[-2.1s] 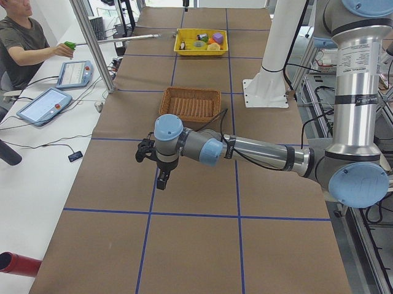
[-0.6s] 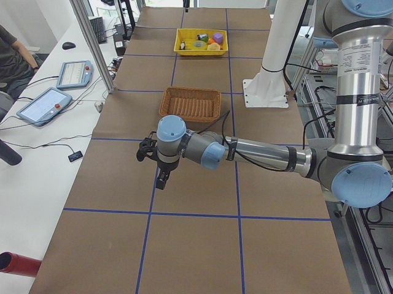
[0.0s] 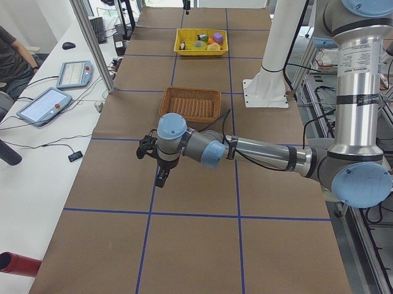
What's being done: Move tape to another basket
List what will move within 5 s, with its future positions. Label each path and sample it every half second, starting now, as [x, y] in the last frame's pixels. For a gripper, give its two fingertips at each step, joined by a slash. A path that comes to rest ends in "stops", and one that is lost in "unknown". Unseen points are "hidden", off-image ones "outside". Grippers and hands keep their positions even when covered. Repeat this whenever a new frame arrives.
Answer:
yellow tape roll: [198, 45] [198, 45] [198, 45] [198, 45] [198, 45] [197, 44] [196, 43] [195, 40] [192, 36] [189, 31] [190, 29]
left gripper: [159, 187]/[162, 180] [159, 187]/[162, 180] [159, 187]/[162, 181] [159, 187]/[162, 180] [159, 187]/[162, 180] [159, 187]/[162, 180] [159, 187]/[162, 181] [159, 177]/[162, 170] [160, 154]/[163, 148] [161, 131]/[163, 126] [171, 102]/[173, 98]
right gripper: [187, 15]/[187, 12] [188, 18]/[186, 15] [189, 22]/[186, 19] [194, 29]/[188, 27] [197, 36]/[191, 34] [196, 37]/[191, 35] [195, 38]/[192, 37] [193, 37]/[191, 36] [190, 32]/[187, 32] [186, 28]/[184, 28] [186, 27]/[184, 27]

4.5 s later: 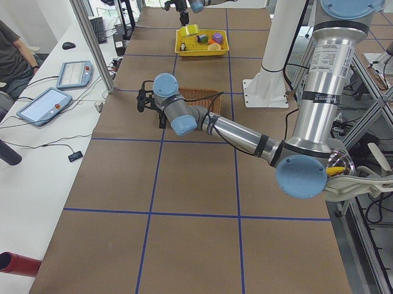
yellow tape roll: [189, 31] [190, 29] [191, 28] [191, 27] [190, 24] [189, 21] [187, 18] [186, 16] stops
left gripper: [161, 129]/[163, 124] [172, 100]/[174, 96] [183, 71]/[185, 67] [193, 42]/[195, 38] [196, 32]/[197, 28] [198, 25]/[198, 21] [200, 18]/[198, 13] [198, 17]/[196, 12] [193, 18]/[192, 12] [191, 18]/[190, 12] [188, 19]/[189, 13]
right gripper: [186, 28]/[184, 28] [186, 26]/[184, 27] [187, 25]/[184, 26] [187, 24]/[185, 25] [186, 21]/[183, 23] [184, 19]/[182, 20] [183, 16]/[180, 18] [181, 15]/[179, 16] stops

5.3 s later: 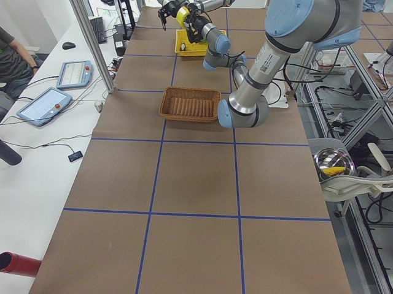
yellow tape roll: [184, 17] [184, 17] [184, 17] [185, 25] [186, 34] [186, 44] [183, 59] [184, 69] [188, 80] [192, 91] [193, 98]
left gripper: [187, 20]/[189, 13] [186, 19]/[188, 14] [186, 18]/[187, 15] [186, 28]/[188, 24] [187, 37]/[188, 34] [187, 47]/[187, 43] [183, 61]/[184, 57] [184, 70]/[185, 66] [188, 79]/[189, 75] [192, 88]/[194, 84] [192, 94]/[194, 91]
right gripper: [180, 14]/[177, 16] [180, 14]/[177, 16] [181, 13]/[176, 18] [182, 17]/[178, 21] [184, 22]/[180, 23] [184, 25]/[181, 26] [182, 27]/[178, 28] [181, 27]/[177, 29] [181, 27]/[177, 28] stops

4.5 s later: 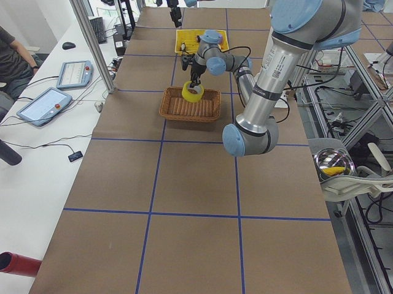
yellow tape roll: [193, 92] [193, 98] [193, 105] stops
left gripper: [192, 89]/[194, 85] [192, 95]/[194, 91] [193, 101]/[193, 98] [192, 104]/[192, 100] [191, 102]/[191, 98] [186, 103]/[186, 99] [166, 126]/[167, 120] [157, 142]/[160, 137] [153, 158]/[156, 151] [148, 173]/[152, 166] [148, 179]/[152, 172]
right gripper: [181, 26]/[177, 28] [181, 24]/[178, 25] [182, 23]/[179, 22] [183, 22]/[180, 21] [183, 21]/[180, 21] [183, 21]/[180, 20] [183, 15]/[182, 14] outside outside outside outside

